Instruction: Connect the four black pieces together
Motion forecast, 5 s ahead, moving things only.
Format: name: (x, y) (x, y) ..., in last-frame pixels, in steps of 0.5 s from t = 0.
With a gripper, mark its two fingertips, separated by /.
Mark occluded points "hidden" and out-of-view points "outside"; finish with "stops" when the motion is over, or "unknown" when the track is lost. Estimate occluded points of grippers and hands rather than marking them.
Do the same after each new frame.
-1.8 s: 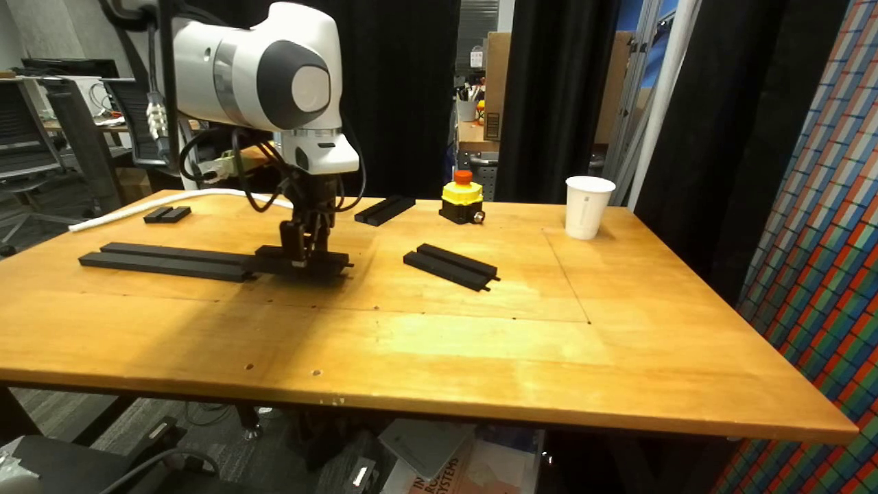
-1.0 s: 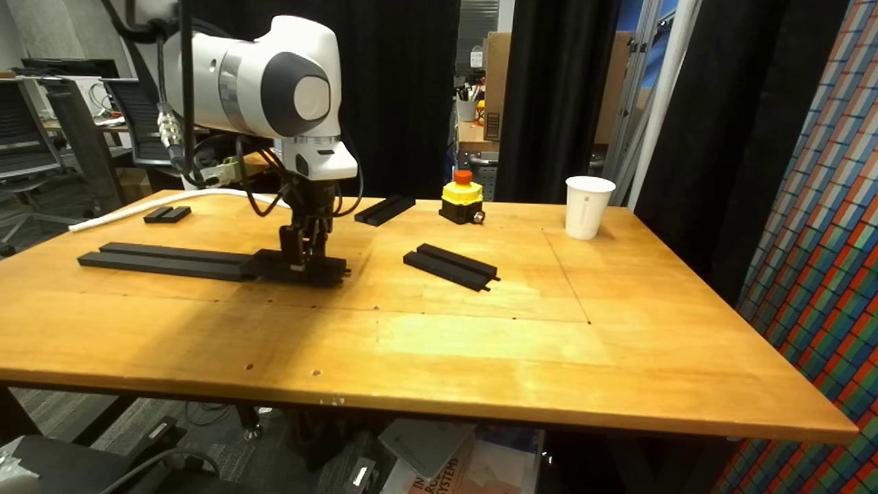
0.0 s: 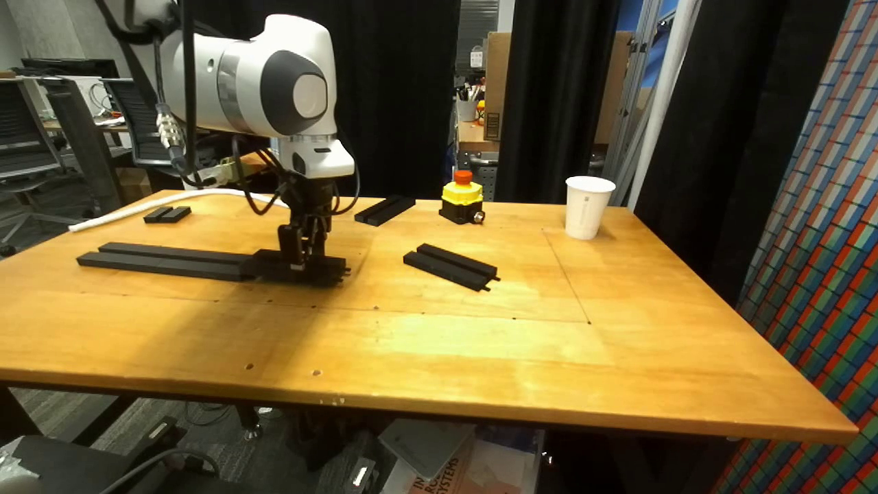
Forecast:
long black track piece: (167, 262) (167, 262) (164, 262) (161, 262) (160, 262) (160, 262) (160, 262) (159, 262) (156, 262) stops
short black track piece: (299, 268) (298, 268) (294, 268) (291, 269) (290, 271) (289, 272) (289, 272) (286, 272) (280, 273) (275, 276) (269, 279)
gripper: (304, 281)/(319, 262) (304, 281)/(318, 262) (302, 281)/(317, 262) (297, 284)/(311, 265) (297, 285)/(313, 265) (297, 286)/(313, 266) (297, 287)/(313, 266) (293, 288)/(310, 267) (288, 289)/(306, 268) (281, 292)/(300, 271) (277, 295)/(297, 274)

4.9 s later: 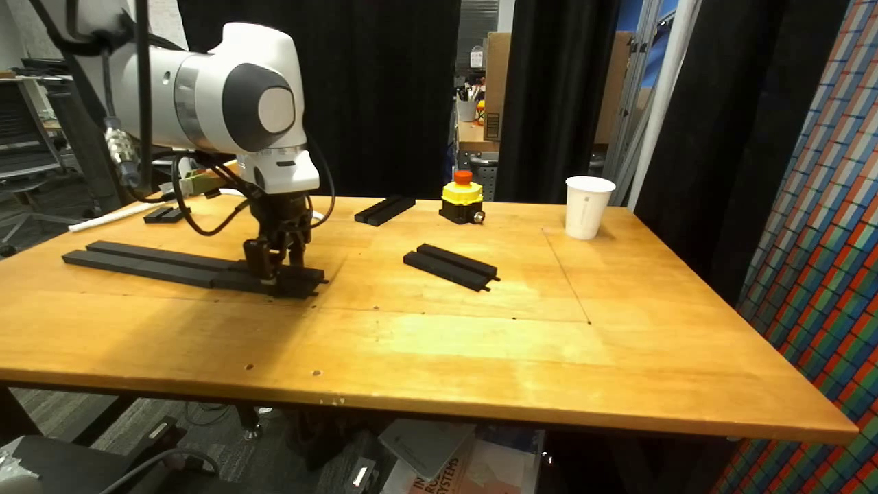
gripper: (278, 294)/(297, 273) (273, 295)/(294, 274) (264, 295)/(288, 275) (257, 297)/(284, 277) (255, 299)/(282, 279) (254, 299)/(282, 279) (249, 300)/(279, 277) (242, 303)/(278, 275) (259, 280)/(288, 253) (333, 238)/(354, 213) (389, 238)/(409, 211)

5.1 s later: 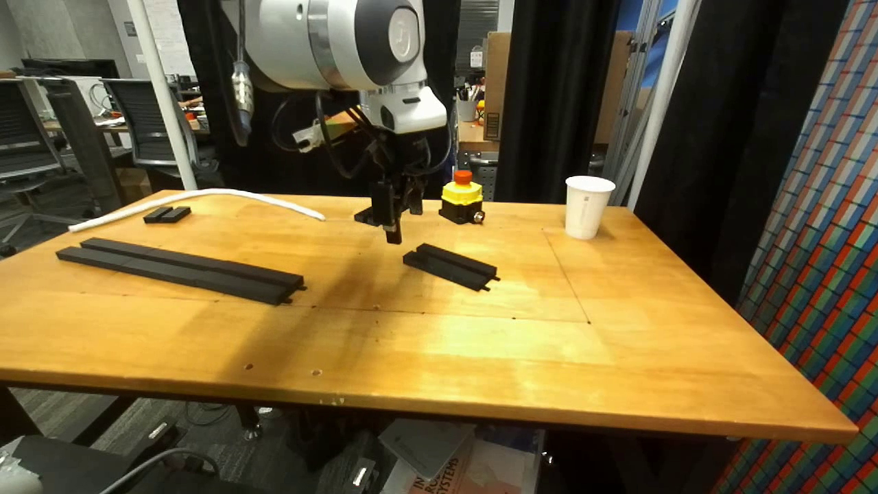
short black track piece: (450, 268) (450, 268) (450, 268) (451, 267) (447, 263) (421, 262) (396, 276) (382, 292) (367, 296) (356, 295) (347, 295)
gripper: (398, 243)/(417, 216) (424, 262)/(440, 236) (443, 274)/(458, 246) (444, 280)/(459, 253) (444, 275)/(455, 255) (412, 274)/(424, 253) (386, 290)/(401, 267) (372, 307)/(390, 283) (354, 310)/(373, 285) (345, 308)/(363, 284) (330, 308)/(349, 284)

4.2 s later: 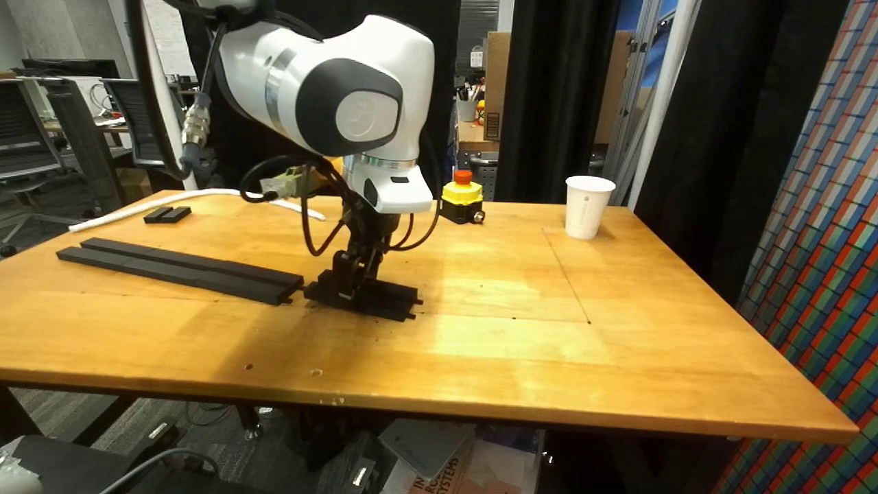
long black track piece: (141, 262) (141, 262) (141, 262) (141, 262) (137, 261) (131, 260) (126, 259) stops
short black track piece: (255, 283) (255, 283) (255, 283) (255, 283) (249, 282) (242, 280) (236, 279) stops
short black track piece: (361, 295) (352, 295) (344, 295) (336, 295) (329, 297) (321, 297) (314, 296) (314, 294) (317, 290) (319, 284) (318, 283)
gripper: (350, 308)/(369, 284) (338, 309)/(357, 285) (327, 308)/(346, 283) (323, 308)/(343, 284) (315, 309)/(337, 285) (305, 311)/(329, 287) (295, 308)/(322, 285) (297, 307)/(323, 284) (302, 303)/(325, 281) stops

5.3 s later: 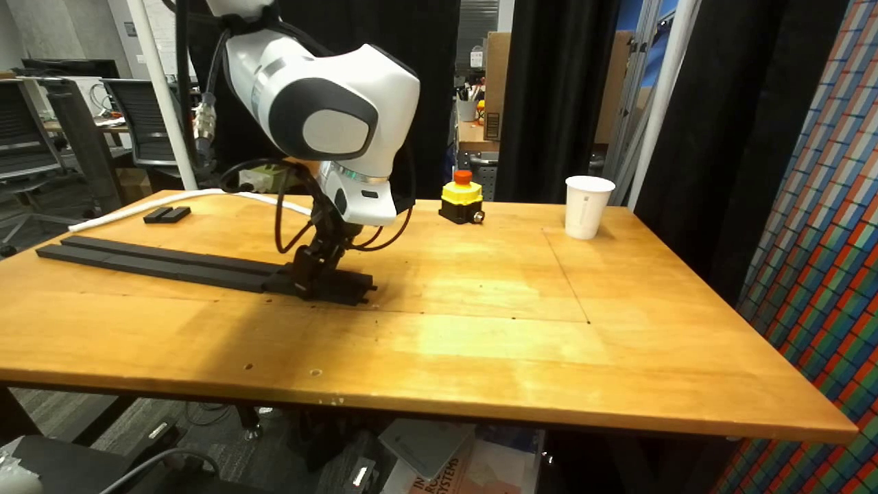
long black track piece: (122, 258) (121, 257) (120, 257) (119, 257) (119, 257) (119, 257) (119, 257) (119, 257) (115, 256) (108, 255) (101, 253)
short black track piece: (233, 273) (232, 273) (230, 273) (229, 273) (229, 273) (229, 273) (229, 273) (229, 273) (222, 273) (214, 273) (206, 271)
short black track piece: (318, 283) (319, 281) (319, 279) (319, 278) (318, 281) (315, 285) (314, 285) (313, 284) (304, 286) (293, 287) (285, 287)
gripper: (304, 298)/(326, 277) (301, 296)/(322, 275) (300, 295)/(321, 274) (302, 288)/(324, 267) (299, 294)/(322, 273) (299, 296)/(323, 275) (299, 296)/(323, 275) (296, 296)/(319, 275) (287, 299)/(311, 278) (273, 299)/(299, 279) (261, 296)/(291, 277)

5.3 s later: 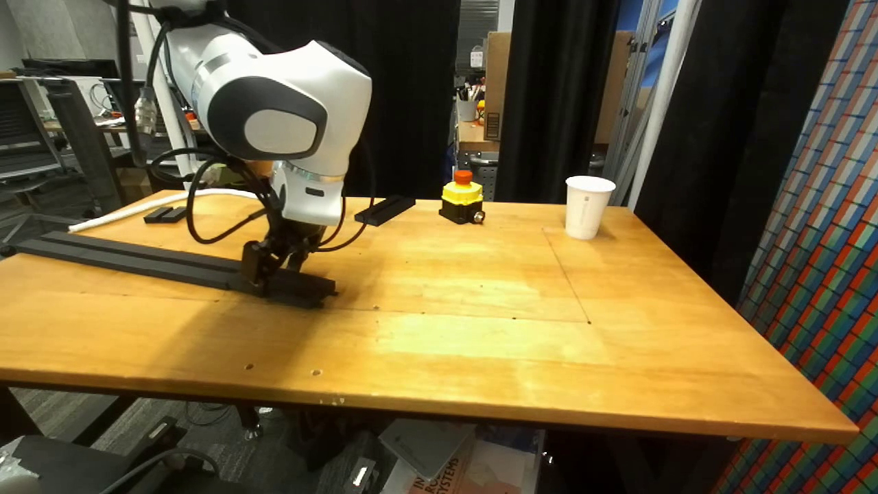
gripper: (260, 295)/(291, 276) (261, 296)/(291, 277) (263, 297)/(292, 277) (276, 296)/(300, 274) (279, 291)/(301, 268) (280, 291)/(303, 269) (279, 291)/(302, 269) (279, 288)/(302, 265) (275, 287)/(298, 265) (265, 288)/(289, 266) (258, 292)/(285, 270)

